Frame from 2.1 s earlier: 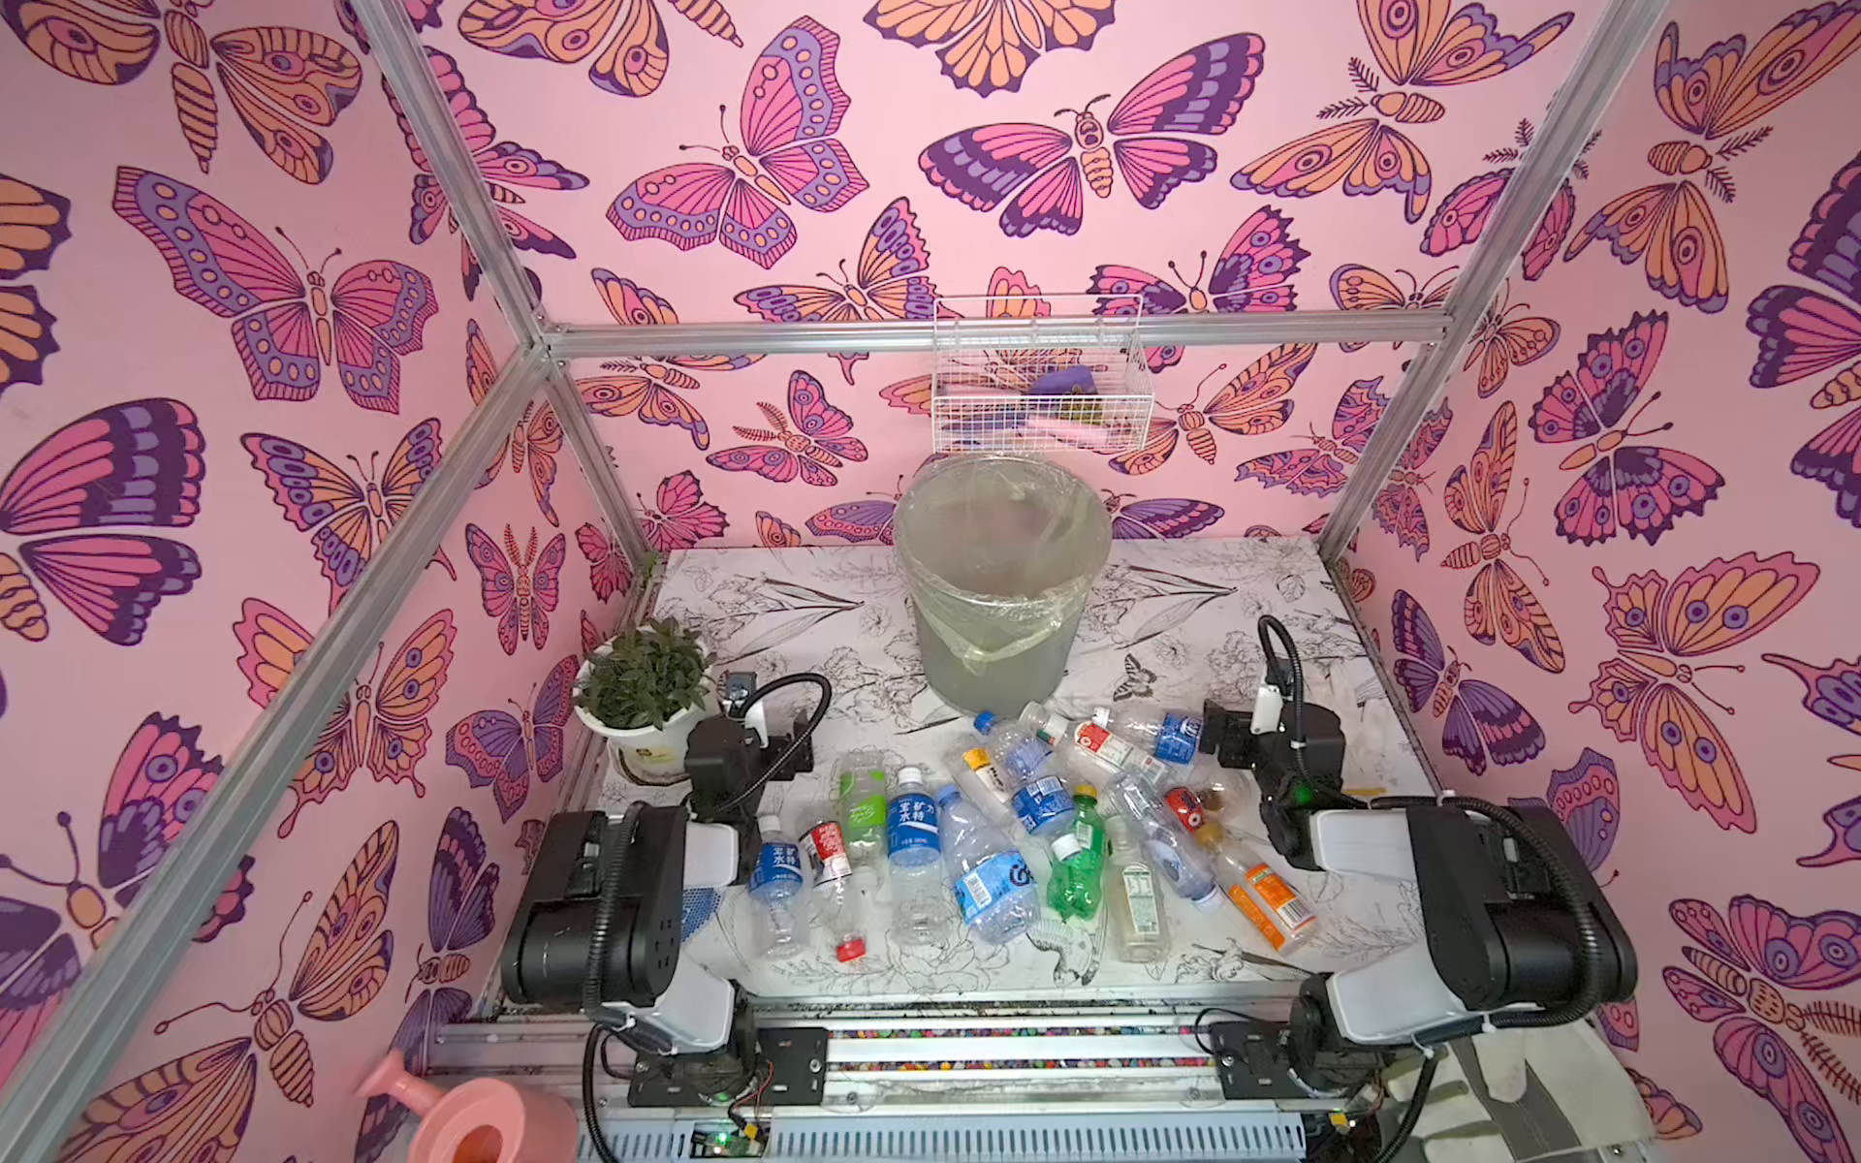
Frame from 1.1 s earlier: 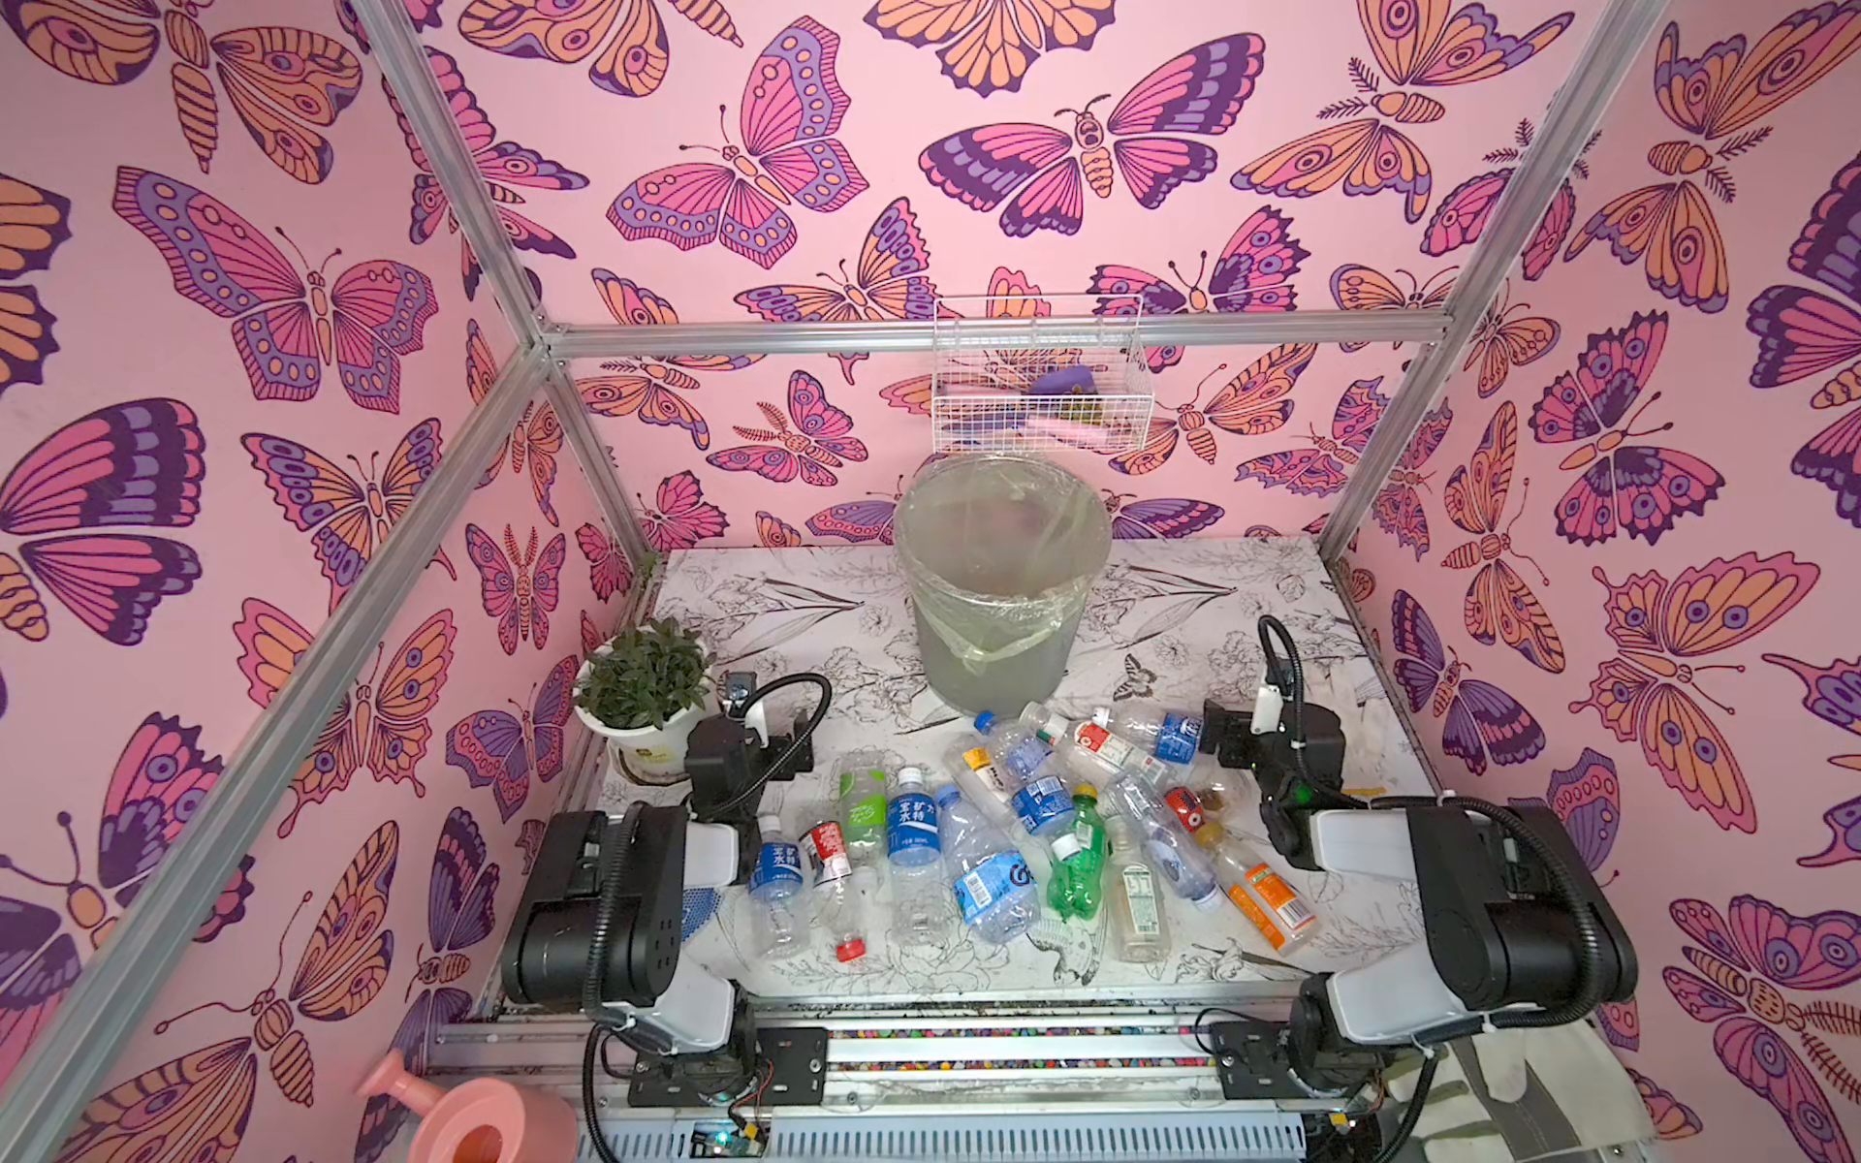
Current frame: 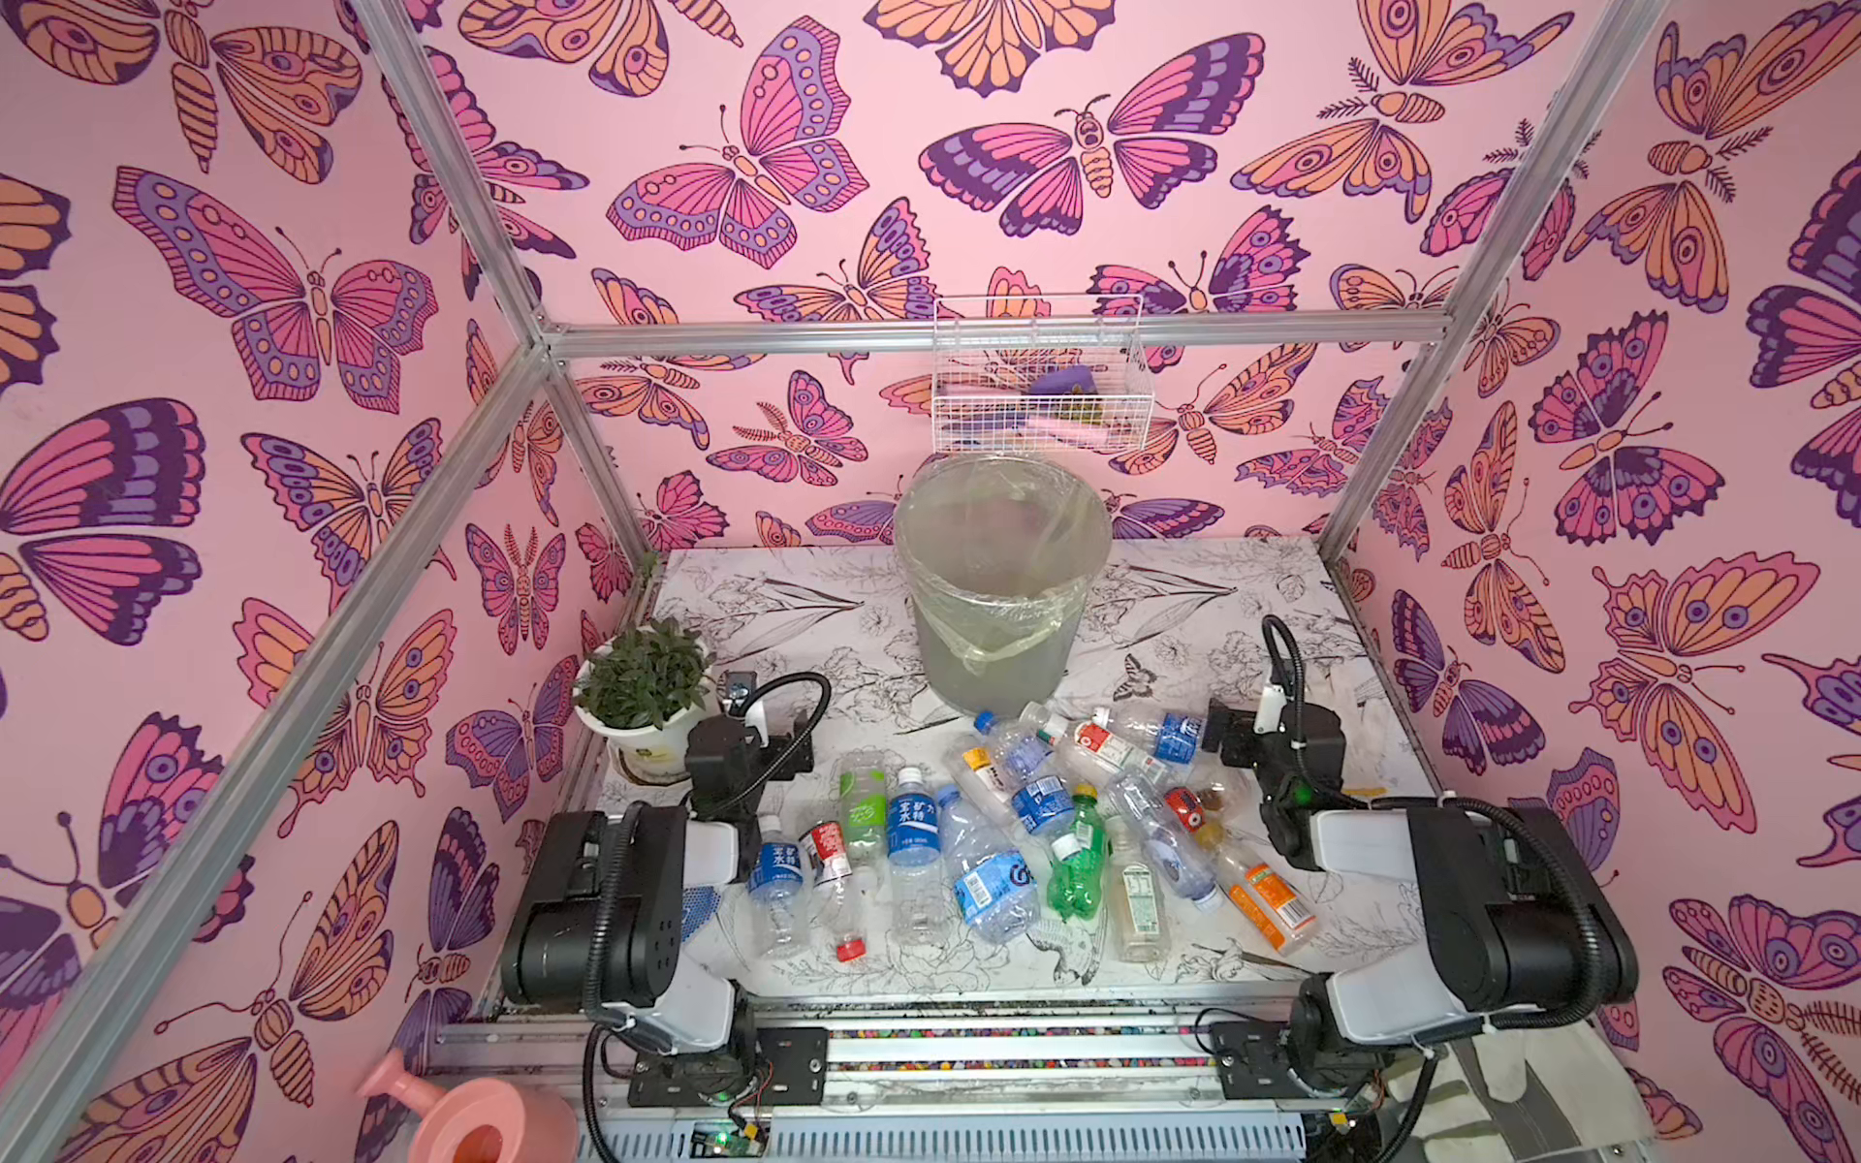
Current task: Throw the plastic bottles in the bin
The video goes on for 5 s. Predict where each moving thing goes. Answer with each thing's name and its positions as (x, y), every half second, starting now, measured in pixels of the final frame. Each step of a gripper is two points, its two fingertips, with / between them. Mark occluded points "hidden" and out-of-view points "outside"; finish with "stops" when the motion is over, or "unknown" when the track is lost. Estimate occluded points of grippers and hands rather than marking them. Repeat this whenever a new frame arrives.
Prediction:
robot's left gripper: (736, 714)/(806, 715) (679, 617)/(765, 608) (759, 674)/(844, 666) (865, 754)/(941, 753) (882, 807)/(954, 801) (850, 816)/(909, 791) (821, 830)/(881, 800) (856, 851)/(918, 834) (879, 867)/(937, 855) (891, 877)/(944, 866) (894, 883)/(945, 872)
robot's right gripper: (1212, 702)/(1284, 709) (1273, 628)/(1347, 653) (1232, 711)/(1296, 742) (1155, 777)/(1224, 781) (1077, 799)/(1132, 780) (1032, 784)/(1083, 762) (1011, 796)/(1065, 769) (1020, 776)/(1077, 749) (1045, 761)/(1106, 735) (1057, 765)/(1119, 740) (1065, 768)/(1129, 743)

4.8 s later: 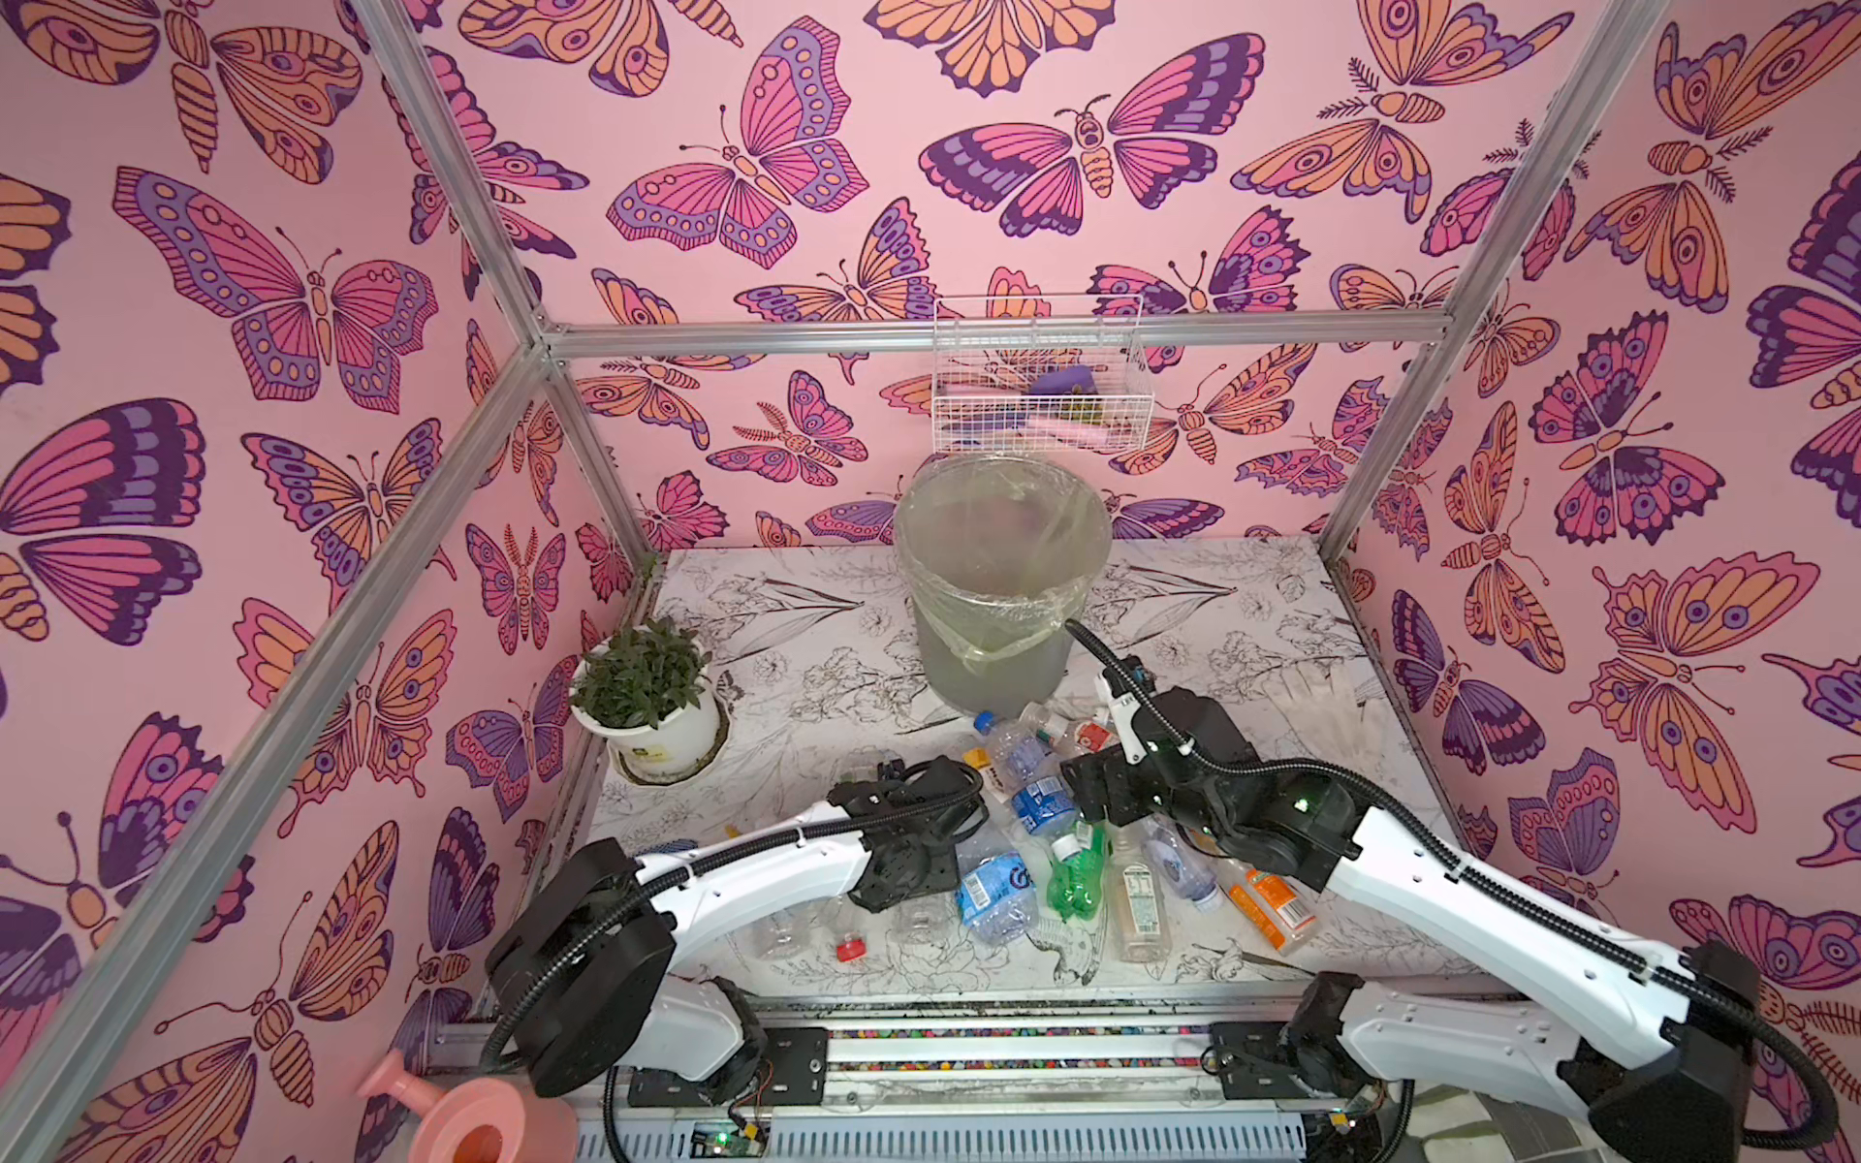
blue-label bottle with white cap: (916, 855) (916, 851) (917, 802) (909, 671) (927, 506) (991, 440) hidden hidden hidden hidden hidden
wide water bottle with light blue label: (986, 869) (988, 874) (984, 881) (972, 886) (951, 907) stops
robot's left gripper: (893, 880)/(944, 870) (908, 878)/(939, 872) (913, 834)/(941, 829) (894, 724)/(926, 721) (918, 555)/(956, 561) (983, 476)/(1017, 484) (980, 459)/(1074, 485) (880, 504)/(986, 535) (826, 652)/(919, 671) (827, 749)/(909, 755) (823, 783)/(900, 784)
robot's right gripper: (1062, 768)/(1126, 743) (1070, 766)/(1134, 742) (1079, 759)/(1144, 737) (1098, 751)/(1164, 730) (1106, 747)/(1173, 727) (1118, 749)/(1186, 730) (1131, 749)/(1198, 730) (1127, 759)/(1198, 739) (1121, 803)/(1189, 784) (1091, 821)/(1152, 791) (1097, 754)/(1155, 726)

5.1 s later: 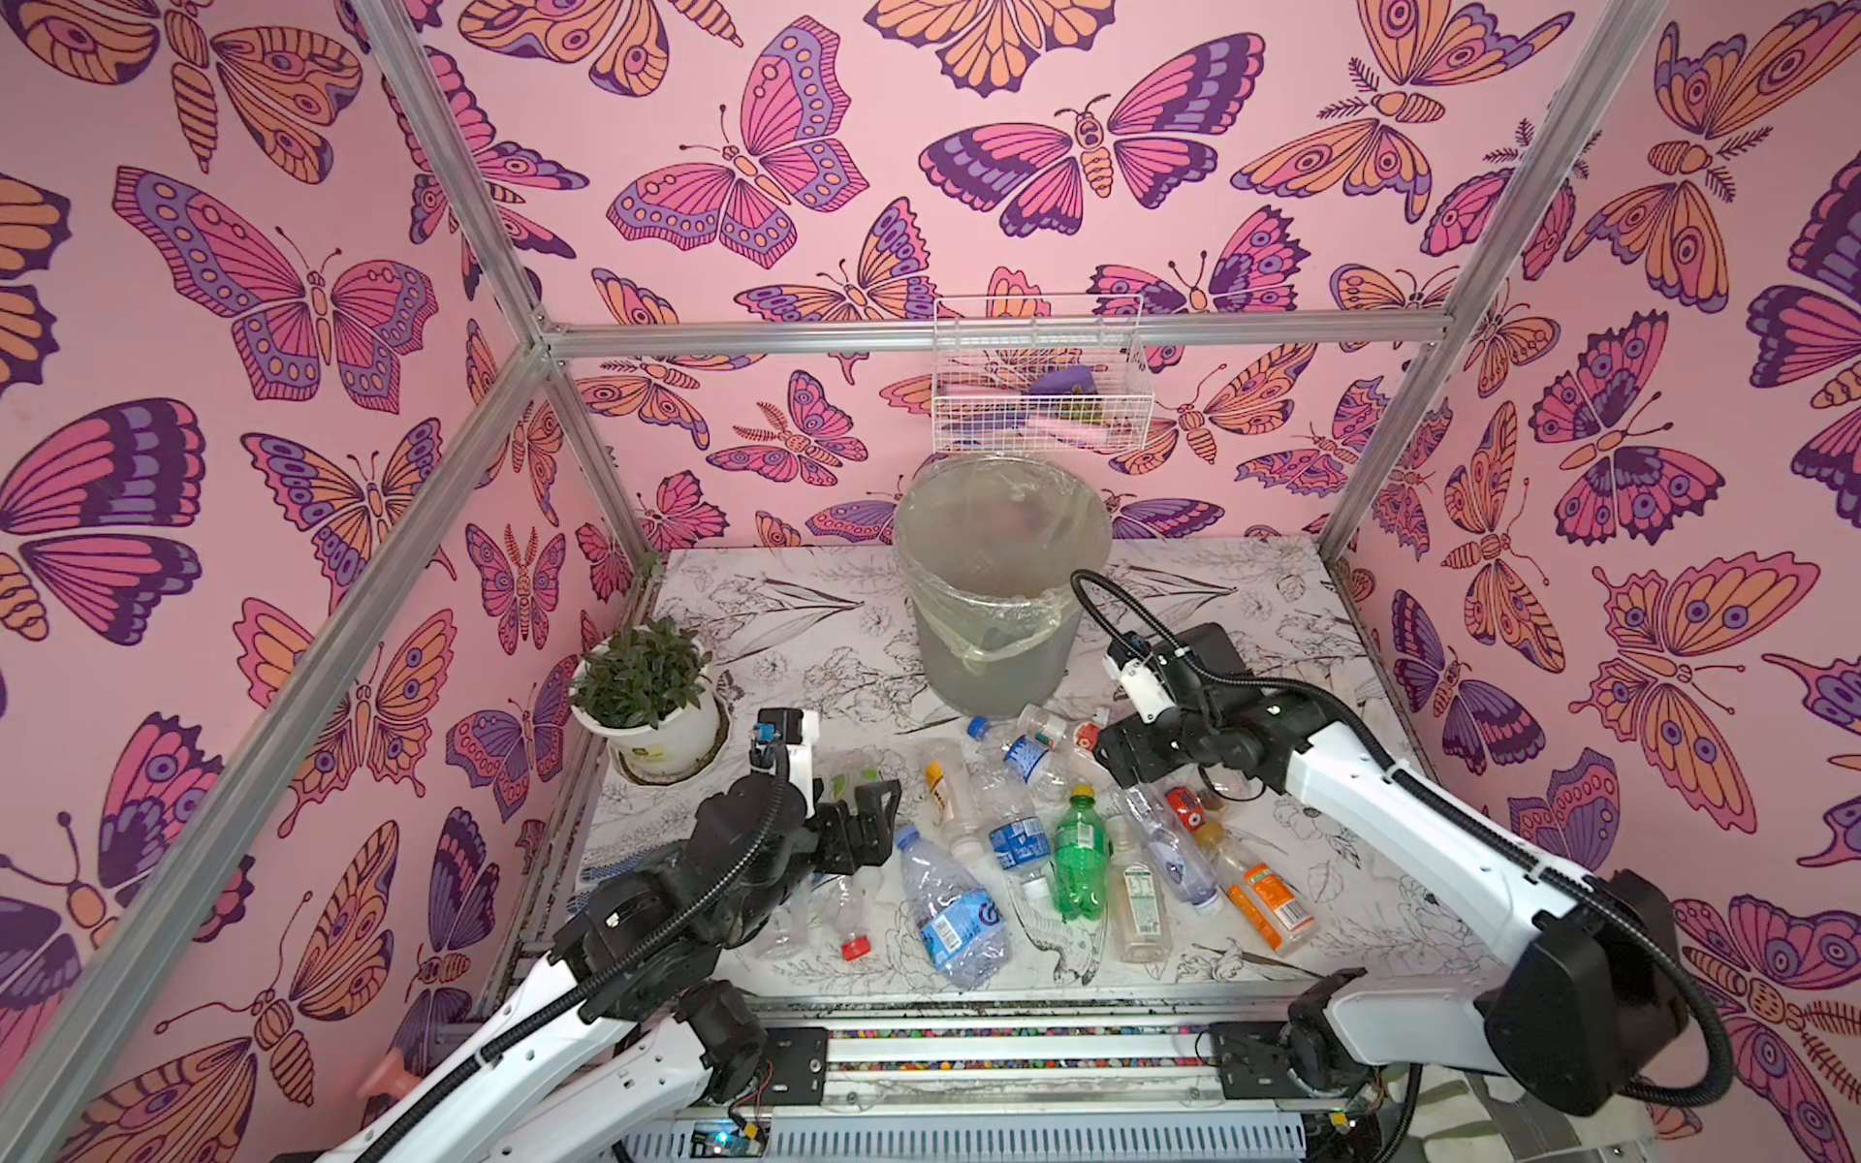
clear bottle with red and white label: (1088, 744) (1088, 744) (1088, 744) (1086, 742) (1087, 737) (1092, 733) (1108, 718) (1125, 689) (1142, 655) (1154, 622) (1159, 557)
robot's right gripper: (1095, 754)/(1149, 726) (1081, 746)/(1122, 720) (1080, 759)/(1119, 730) (1089, 765)/(1128, 736) (1095, 774)/(1130, 748) (1101, 771)/(1128, 751) (1112, 760)/(1140, 743) (1128, 734)/(1157, 718) (1150, 704)/(1181, 689) (1152, 672)/(1181, 657) (1157, 610)/(1186, 595)

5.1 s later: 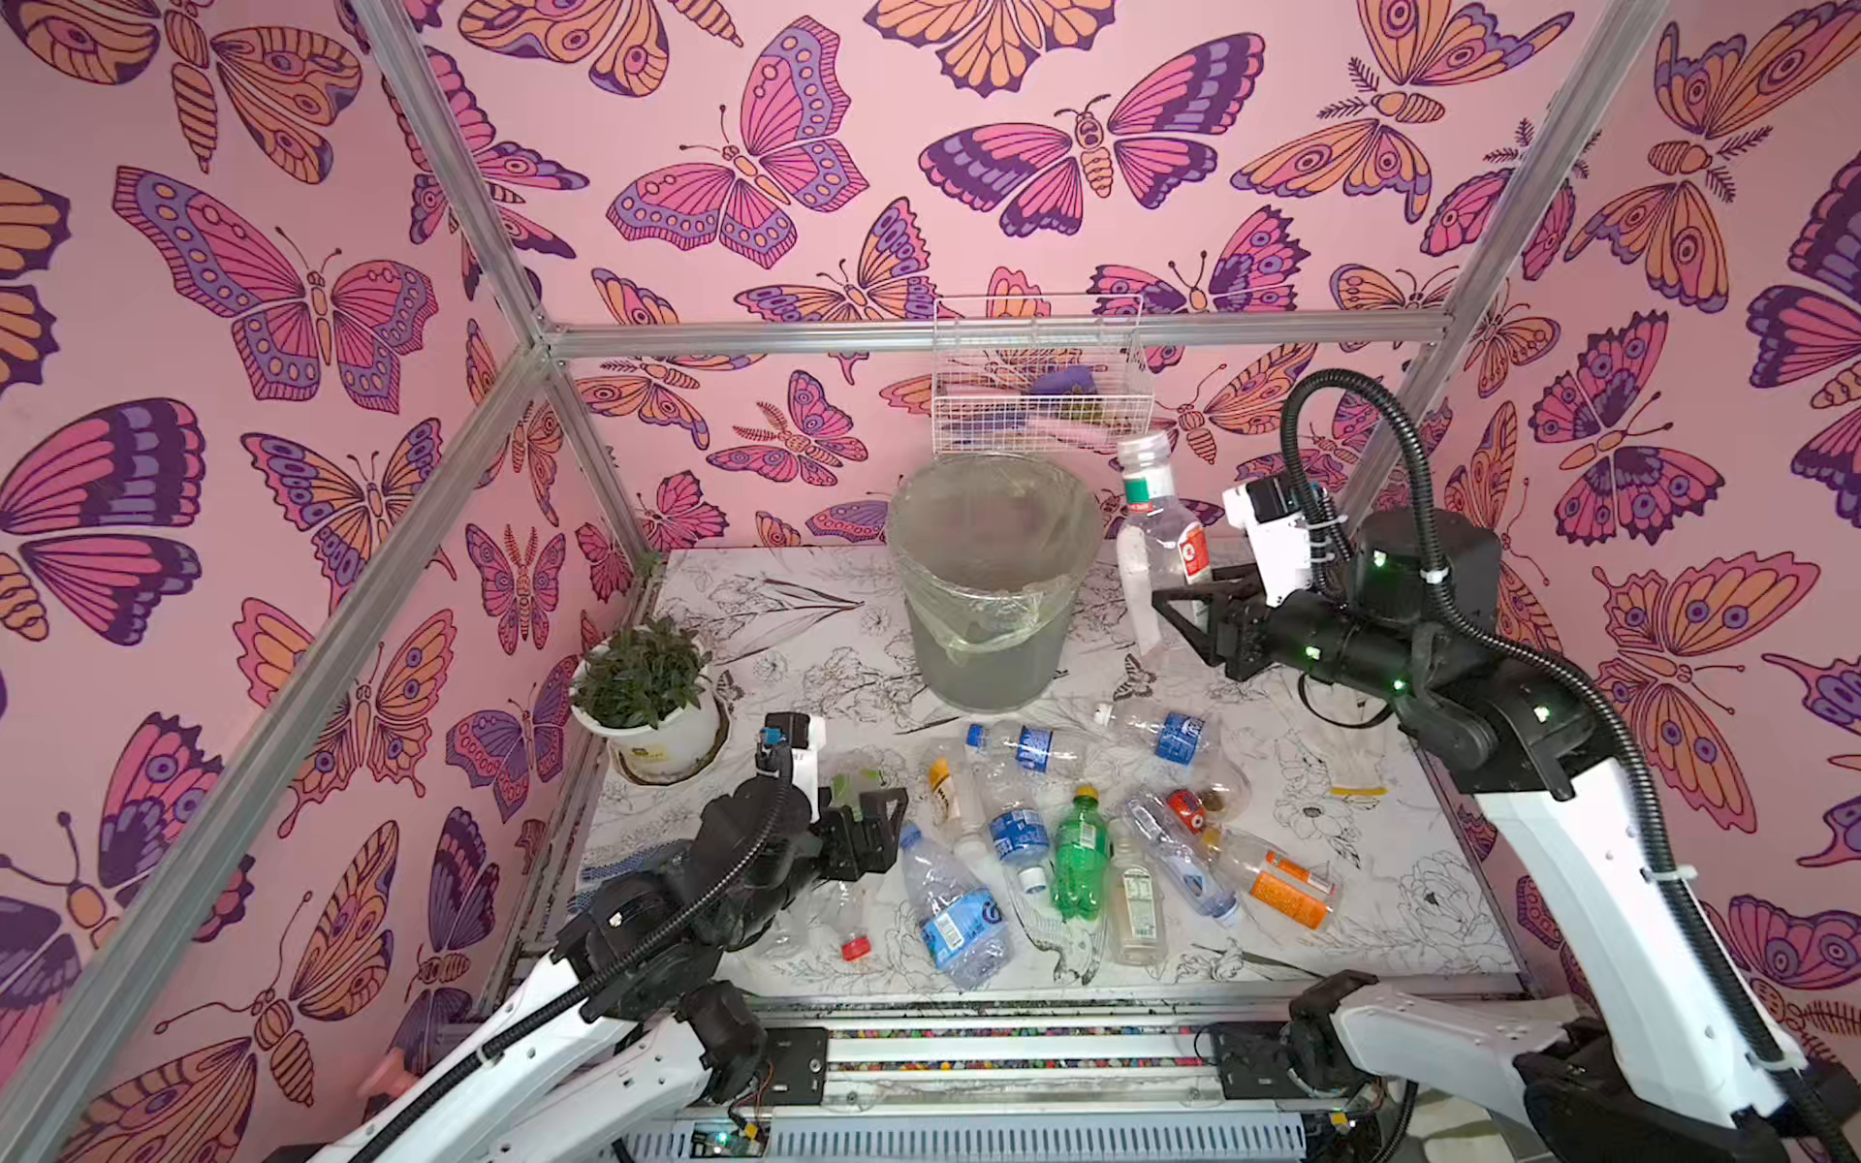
clear bottle with red and white label: (1160, 544) (1140, 453) (1100, 406) (1035, 462) hidden hidden hidden hidden hidden hidden hidden
robot's left gripper: (831, 793)/(905, 795) (838, 791)/(911, 793) (843, 800)/(916, 803) (841, 801)/(912, 805) (851, 804)/(923, 809) (906, 809)/(983, 828) (997, 814)/(1074, 843) (1070, 865)/(1142, 901) (1103, 889)/(1171, 918) stops
robot's right gripper: (1156, 596)/(1184, 582) (1131, 490)/(1161, 480) (1092, 432)/(1122, 427) (1012, 505)/(1076, 496) (1083, 481)/(1158, 460) (1116, 567)/(1194, 557) (1168, 641)/(1251, 645) (1213, 685)/(1296, 705) (1214, 718)/(1294, 742) (1214, 730)/(1293, 755) (1213, 736)/(1292, 760)

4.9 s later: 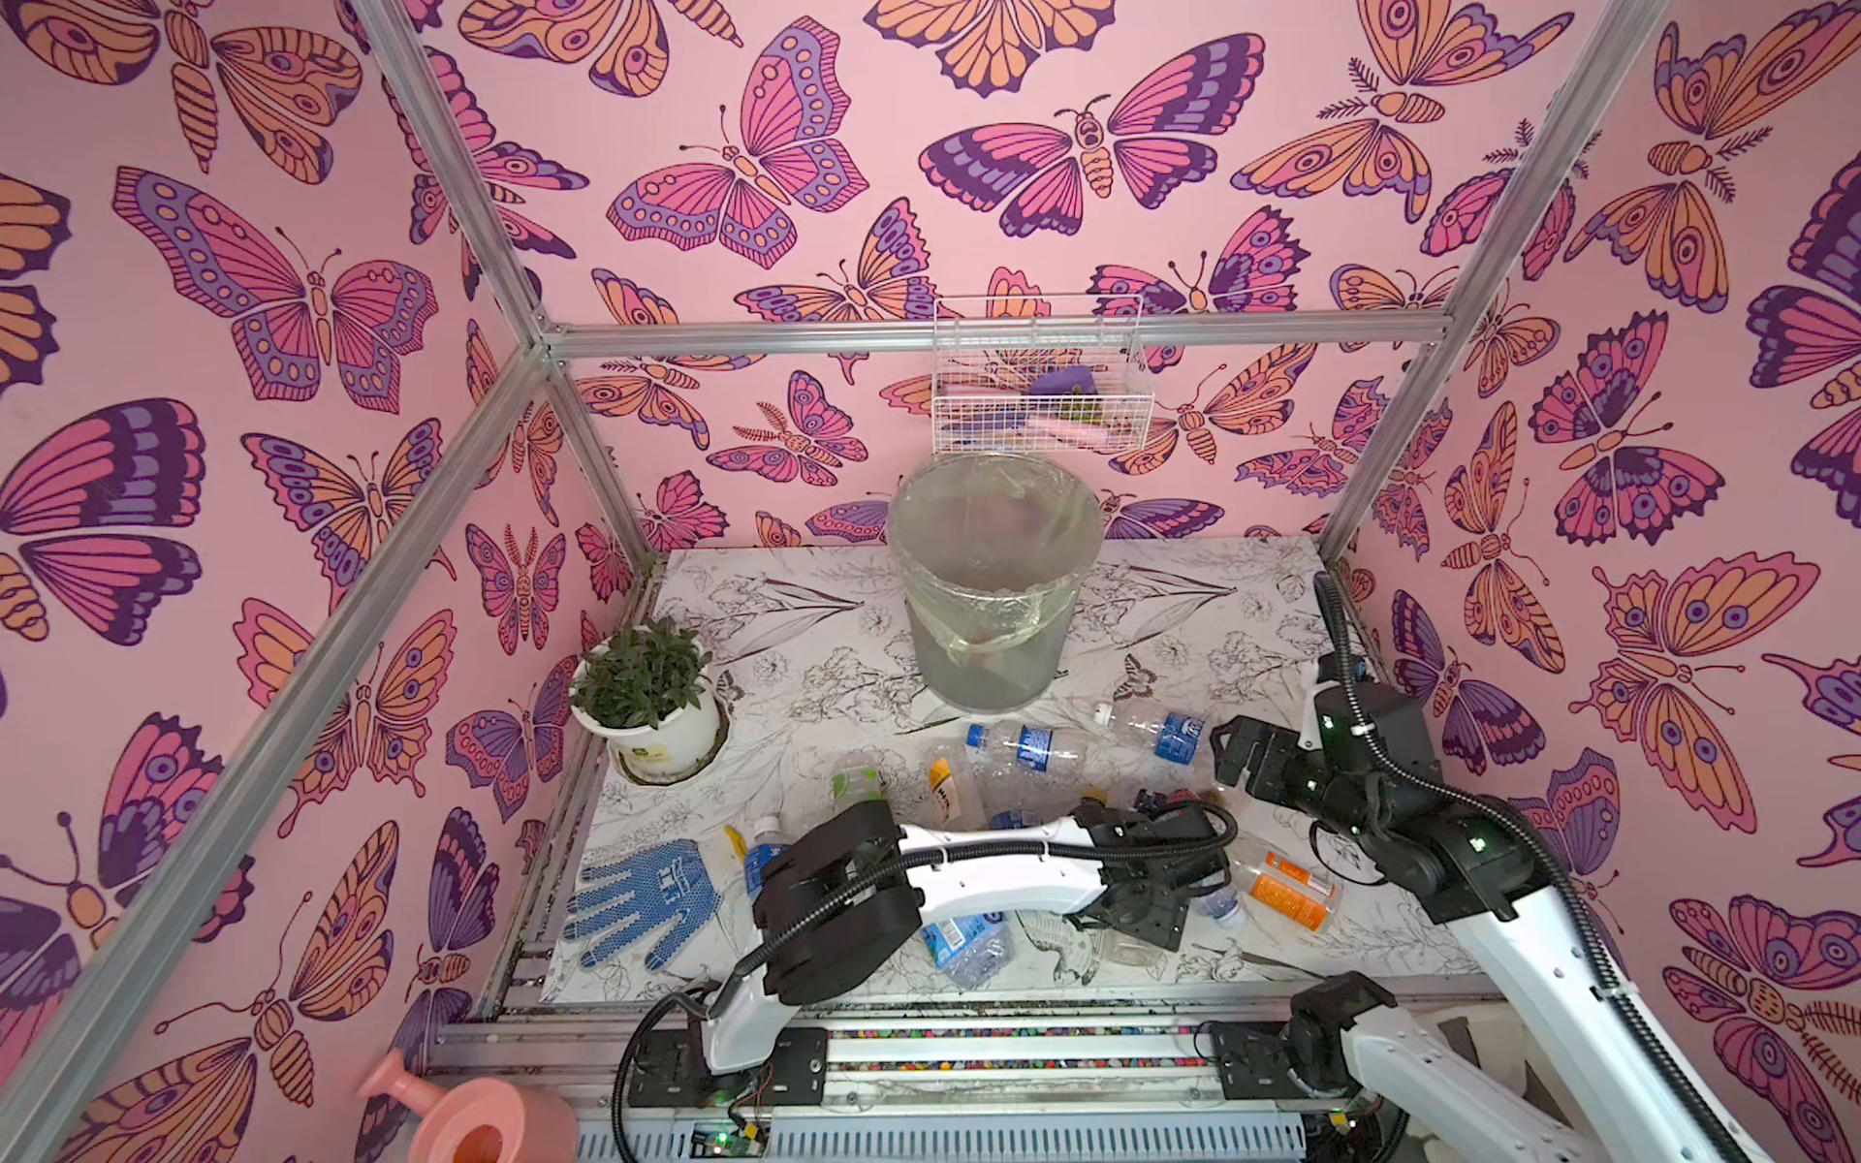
clear bottle with pale green label: (1128, 904) (1114, 904) (1105, 889) (1097, 861) (1093, 832) hidden (1056, 590) (1012, 559) (964, 513) (975, 471) hidden
robot's left gripper: (1105, 902)/(1171, 926) (1096, 891)/(1151, 908) (1095, 882)/(1139, 896) (1090, 844)/(1135, 858) (1081, 803)/(1128, 818) (1074, 738)/(1124, 756) (1041, 648)/(1094, 673) (993, 556)/(1053, 589) (929, 516)/(995, 549) (954, 471)/(1010, 493) (960, 488)/(1046, 511)
robot's right gripper: (1213, 733)/(1292, 758) (1211, 739)/(1289, 764) (1208, 738)/(1285, 763) (1206, 736)/(1283, 760) (1201, 740)/(1276, 764) (1190, 743)/(1261, 766) (1181, 739)/(1250, 762) (1171, 740)/(1238, 764) stops

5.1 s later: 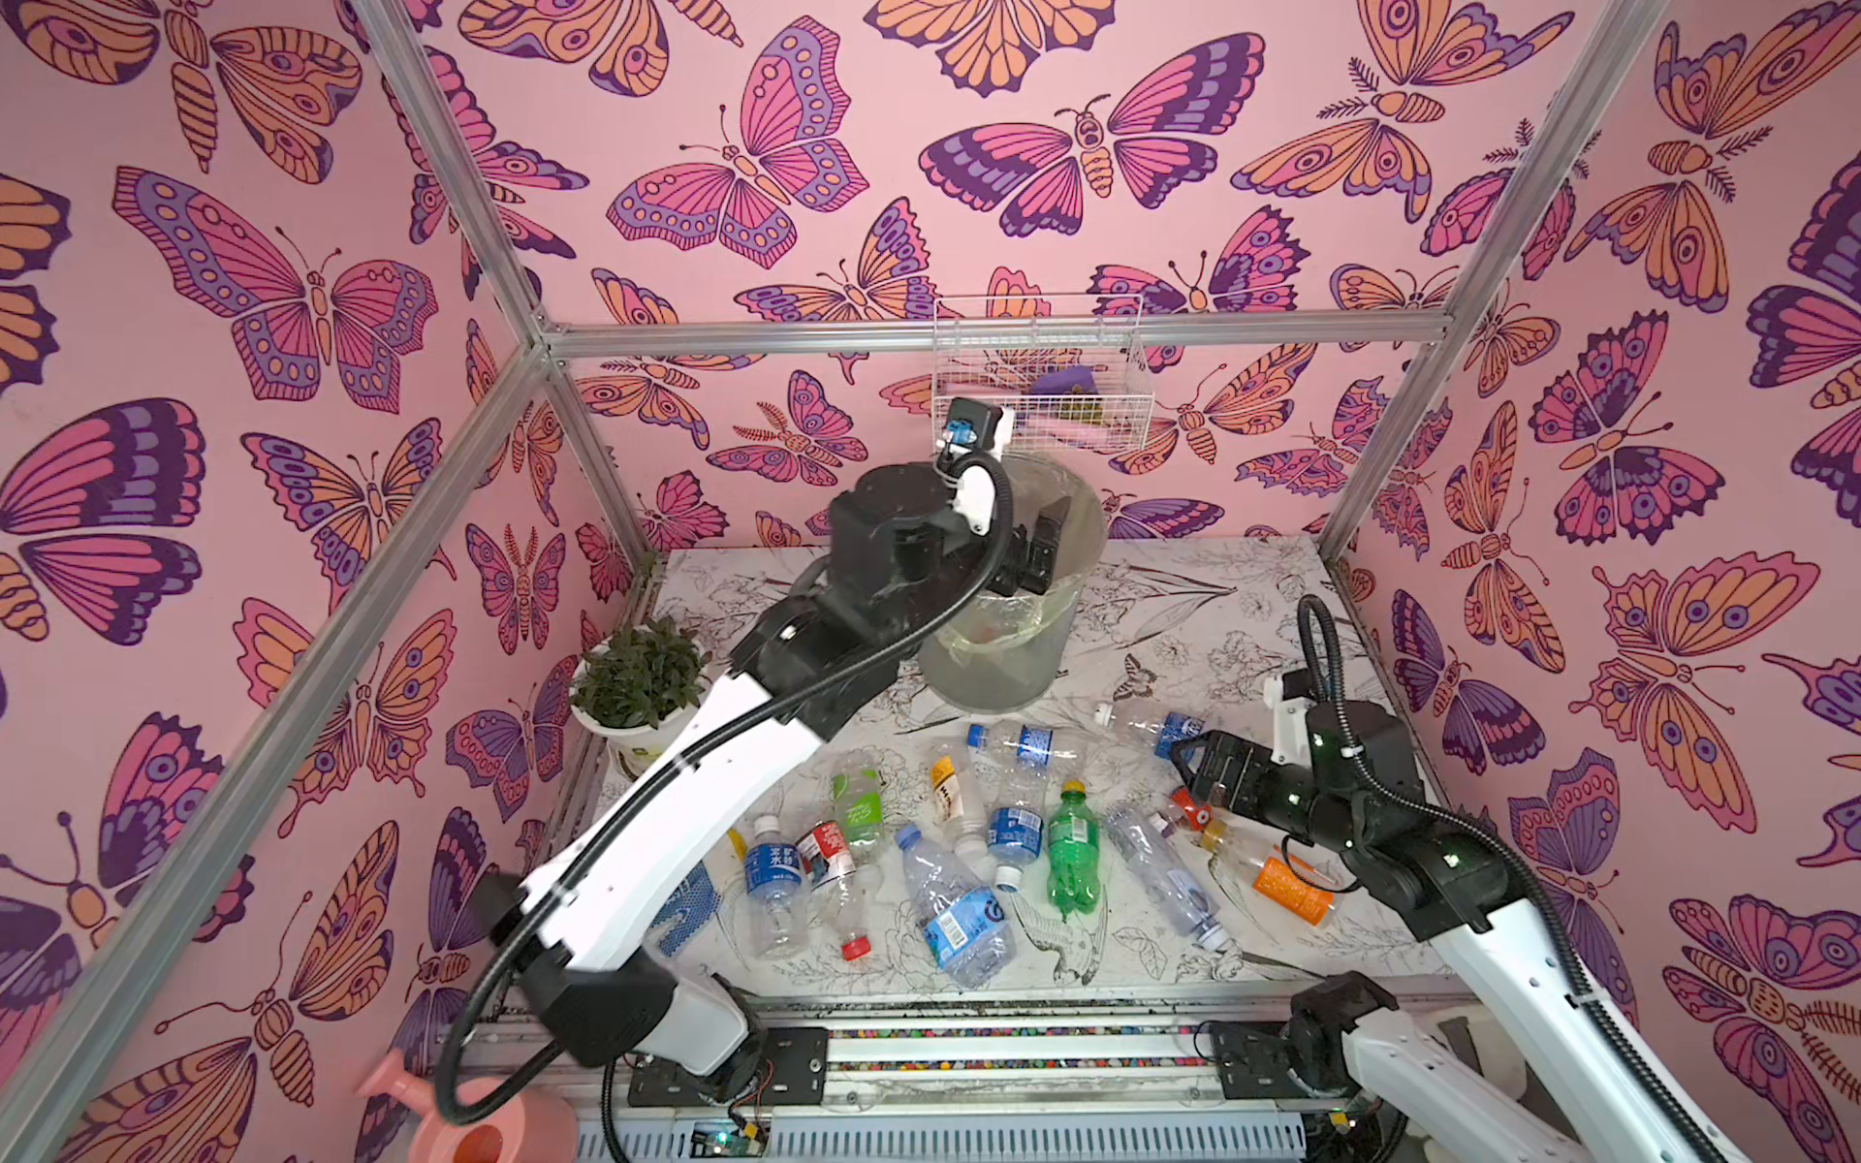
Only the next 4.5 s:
robot's left gripper: (972, 468)/(1067, 504) (851, 489)/(963, 532) (846, 612)/(943, 639) (841, 716)/(928, 731) (790, 757)/(871, 744) (779, 788)/(848, 756) (776, 798)/(842, 763) (770, 806)/(837, 771) stops
robot's right gripper: (1171, 748)/(1234, 772) (1163, 749)/(1224, 775) (1151, 747)/(1211, 773) (1100, 775)/(1161, 780) (1008, 848)/(1068, 812) (963, 904)/(1020, 854) (936, 934)/(993, 880) (930, 949)/(990, 894) stops

